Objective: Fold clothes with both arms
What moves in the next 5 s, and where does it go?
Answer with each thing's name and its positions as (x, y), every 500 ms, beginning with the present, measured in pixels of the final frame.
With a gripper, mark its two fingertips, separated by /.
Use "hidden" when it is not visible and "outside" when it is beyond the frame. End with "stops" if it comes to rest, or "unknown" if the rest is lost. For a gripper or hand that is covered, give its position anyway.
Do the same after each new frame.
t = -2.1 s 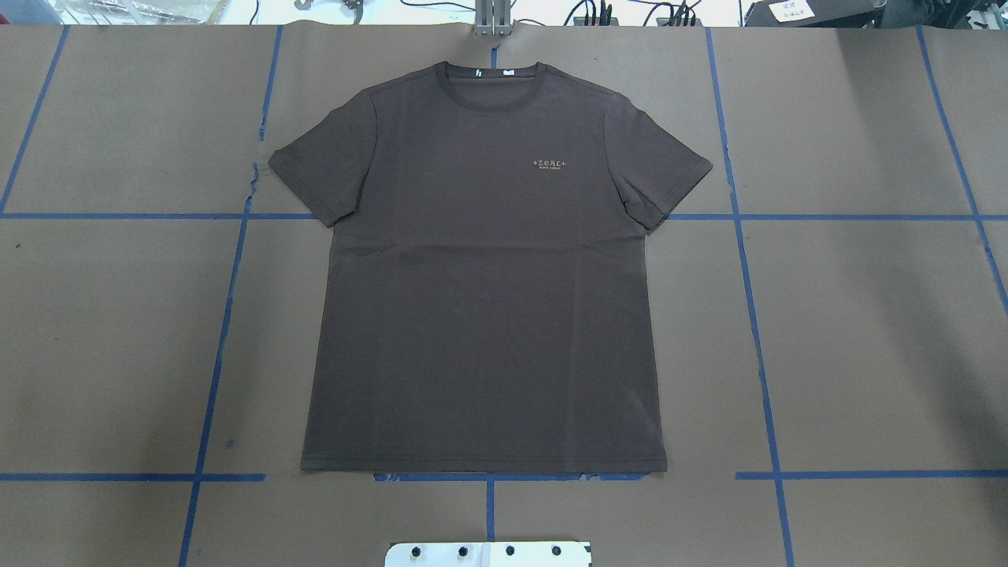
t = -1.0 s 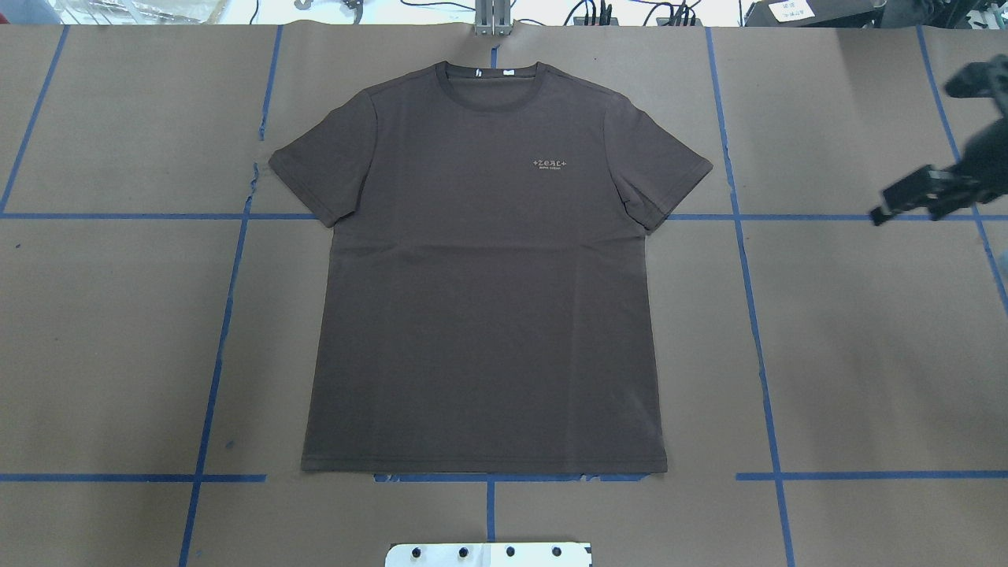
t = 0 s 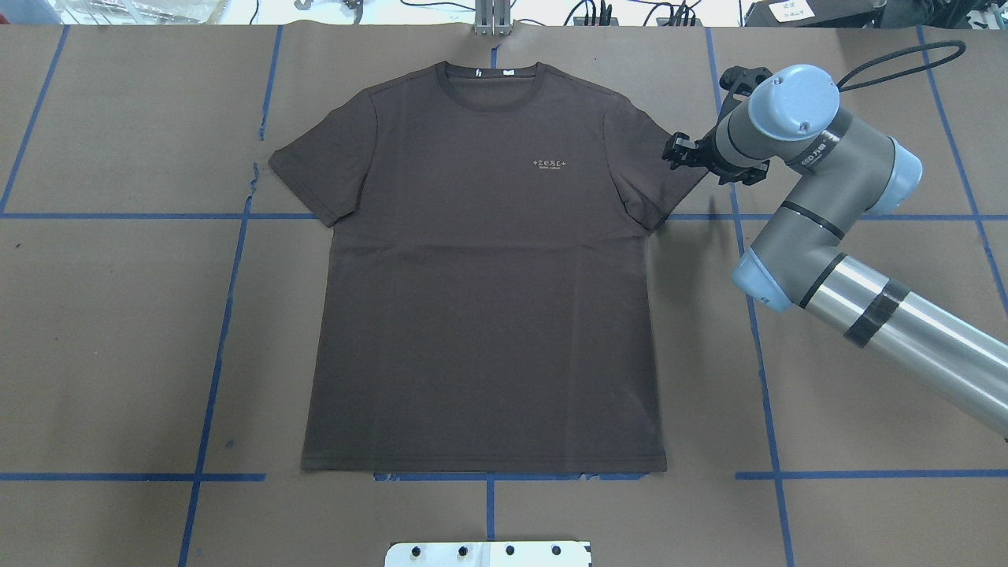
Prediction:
robot's right gripper: (674, 167)/(720, 180) (695, 153)/(734, 166) (691, 155)/(725, 166) (691, 163)/(724, 173) (698, 167)/(717, 173) (697, 164)/(698, 164) (645, 163)/(646, 163) (592, 154)/(593, 155) (604, 125)/(608, 127) (579, 110)/(616, 125) (570, 129)/(620, 149)

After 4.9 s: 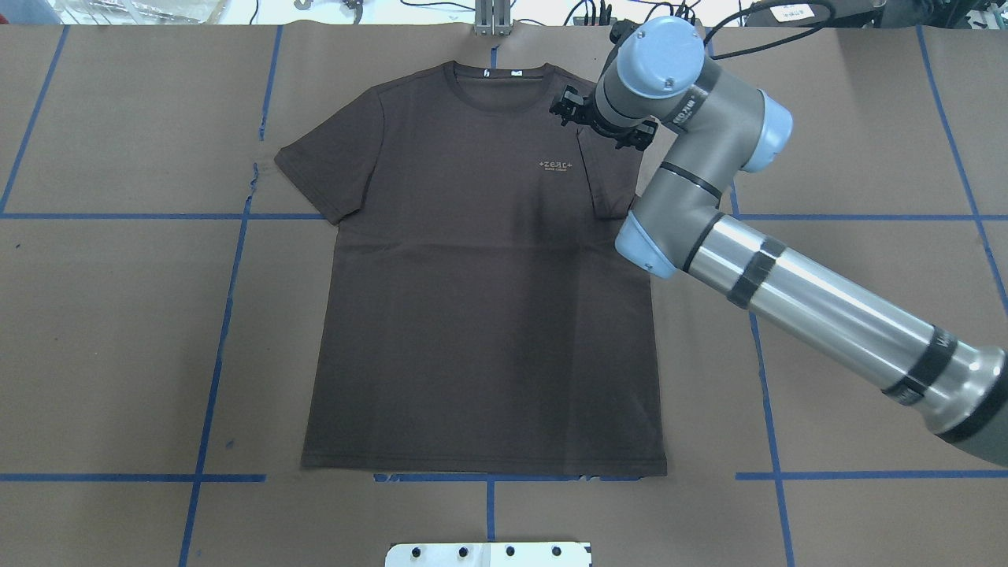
robot's left gripper: outside (148, 183)/(203, 183) (247, 159)/(294, 160) (255, 152)/(295, 153) (262, 156)/(297, 158) (274, 157)/(295, 158) (292, 152)/(294, 152) (345, 143)/(346, 143) (380, 151)/(382, 151) (383, 137)/(385, 136) (383, 135)/(389, 133)
robot's right gripper: (568, 125)/(618, 146) (607, 156)/(657, 177) (632, 165)/(683, 186) (633, 166)/(685, 187) (634, 167)/(686, 188) (635, 168)/(687, 189) (633, 171)/(685, 191) (631, 171)/(683, 192) (631, 175)/(683, 196) (628, 178)/(680, 199) (624, 182)/(676, 202)

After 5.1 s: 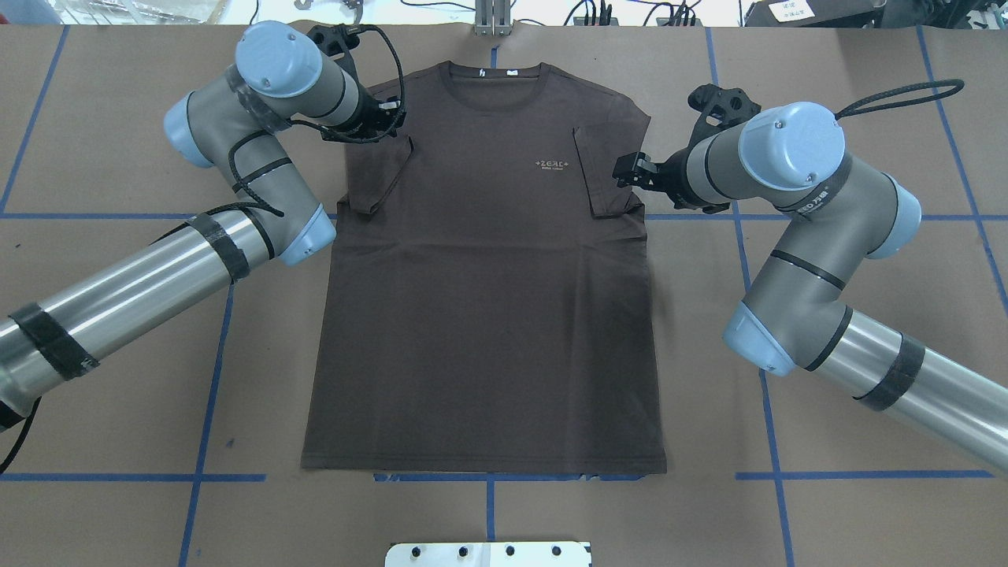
robot's left gripper: (380, 137)/(391, 134) (375, 180)/(409, 167) (378, 265)/(415, 248) (368, 290)/(405, 273) (356, 299)/(393, 281) (354, 300)/(391, 283) (353, 300)/(390, 283) (353, 300)/(390, 283) (363, 360)/(401, 341) (339, 459)/(373, 440) (309, 476)/(341, 459)
robot's right gripper: (623, 183)/(675, 202) (599, 194)/(651, 218) (578, 319)/(636, 349) (625, 415)/(676, 448) (630, 458)/(670, 485) (641, 460)/(675, 482) (652, 459)/(676, 475) (665, 465)/(666, 465) (659, 455)/(660, 456) stops

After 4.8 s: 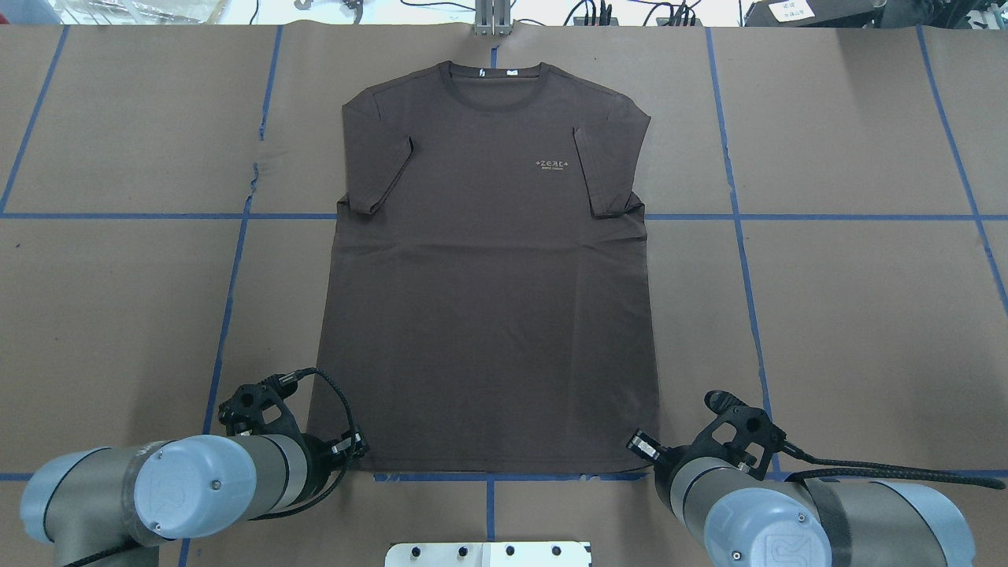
dark brown T-shirt: (488, 273) (488, 273) (488, 273) (488, 273) (489, 273) (493, 289) (498, 316) (499, 313) (499, 261) (498, 232) (494, 219)
robot's left gripper: (318, 473)/(350, 455) (303, 477)/(335, 460) (303, 475)/(331, 460) (299, 471)/(322, 459) (310, 463)/(311, 463) (320, 471)/(321, 470) (329, 535)/(330, 535) (345, 413)/(346, 412) (356, 274)/(357, 273) (340, 202)/(340, 201) (334, 159)/(334, 158)
robot's right gripper: (660, 453)/(661, 454) (660, 453)/(661, 454) (661, 454)/(662, 454) (662, 454)/(663, 455) (661, 453)/(662, 454) (665, 467)/(666, 468) (684, 512)/(685, 513) (667, 397)/(668, 397) (650, 286)/(651, 286) (662, 210)/(663, 211) (648, 173)/(649, 174)

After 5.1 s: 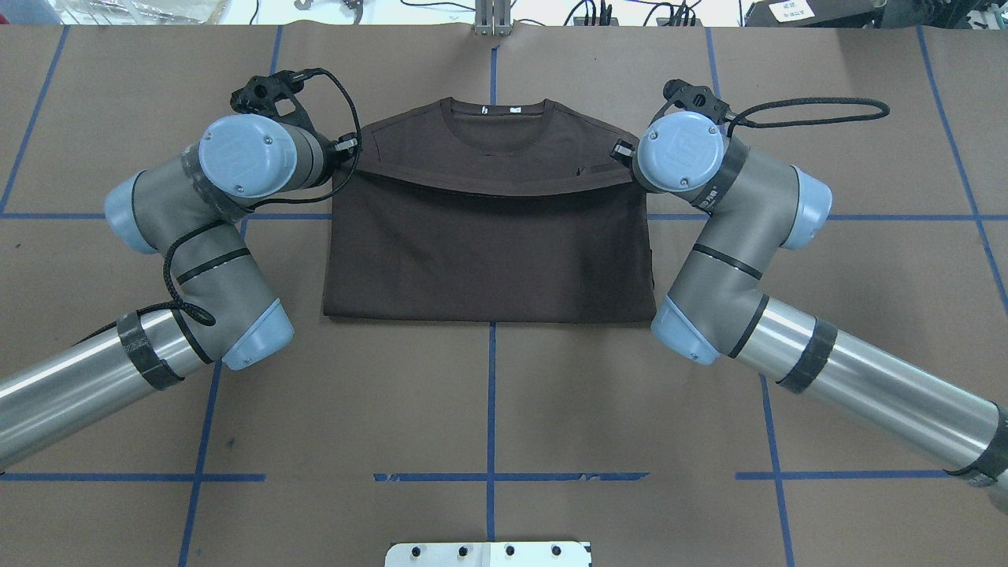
dark brown T-shirt: (493, 217) (493, 212) (493, 209) (493, 209) (493, 209) (493, 209) (493, 209) (493, 209) (493, 209) (505, 232) (572, 366)
robot's left gripper: (335, 153)/(335, 153) (342, 136)/(342, 135) (337, 142)/(337, 142) (343, 142)/(347, 140) (328, 155)/(339, 150) (317, 174)/(329, 167) (312, 175)/(324, 167) (312, 175)/(324, 167) (311, 175)/(323, 167) (315, 173)/(327, 165) (331, 178)/(343, 170)
robot's right gripper: (649, 169)/(650, 170) (654, 148)/(655, 148) (652, 150)/(653, 150) (628, 156)/(642, 163) (619, 207)/(642, 219) (619, 293)/(651, 311) (636, 291)/(666, 309) (641, 291)/(665, 305) (645, 302)/(647, 304) (650, 340)/(650, 341) (680, 534)/(681, 534)

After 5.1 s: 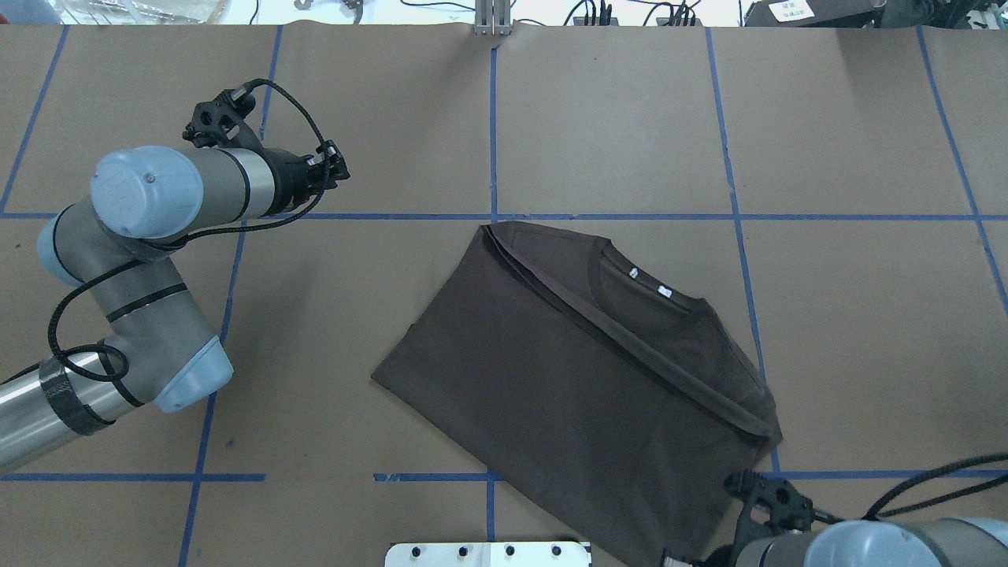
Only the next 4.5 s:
dark brown T-shirt: (584, 391) (591, 414) (591, 414) (591, 414) (591, 414) (591, 414) (591, 413) (570, 392) (529, 340) (507, 298)
robot's left gripper: (334, 181)/(346, 172) (380, 237)/(391, 227) (393, 357)/(407, 345) (392, 415)/(409, 402) (390, 409)/(407, 396) (386, 405)/(403, 392) (391, 384)/(392, 383) (382, 330)/(383, 329) (381, 209)/(383, 208) (417, 129)/(421, 126)
robot's right gripper: outside outside (644, 402)/(698, 445) (630, 342)/(679, 385) (629, 336)/(678, 379) (630, 337)/(679, 379) (630, 337)/(679, 379) (630, 340)/(679, 382) (627, 341)/(676, 382) (614, 338)/(662, 379)

